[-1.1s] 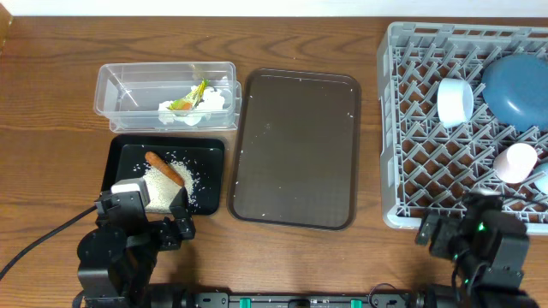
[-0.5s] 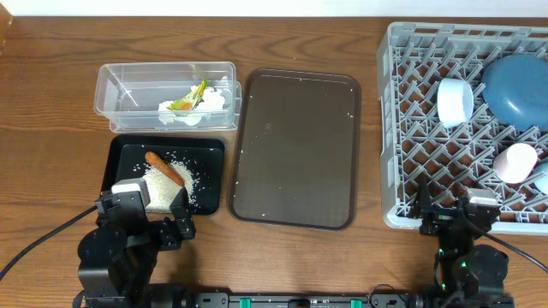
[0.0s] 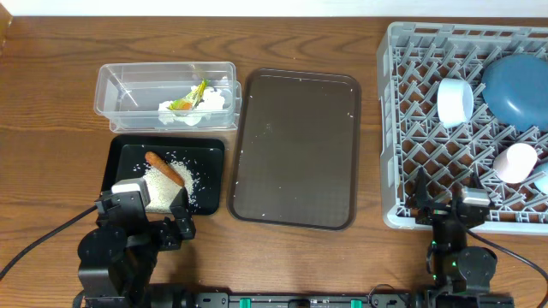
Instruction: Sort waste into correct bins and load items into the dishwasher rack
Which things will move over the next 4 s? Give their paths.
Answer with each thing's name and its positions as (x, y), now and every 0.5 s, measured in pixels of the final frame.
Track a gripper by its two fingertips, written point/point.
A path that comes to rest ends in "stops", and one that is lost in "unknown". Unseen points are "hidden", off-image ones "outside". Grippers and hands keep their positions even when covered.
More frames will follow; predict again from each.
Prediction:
robot's left gripper: (134, 192)/(183, 190) (134, 192)/(183, 190) (134, 192)/(183, 190) (134, 192)/(183, 190) (134, 194)/(183, 192) (145, 187)/(190, 187) (147, 178)/(192, 178) stops

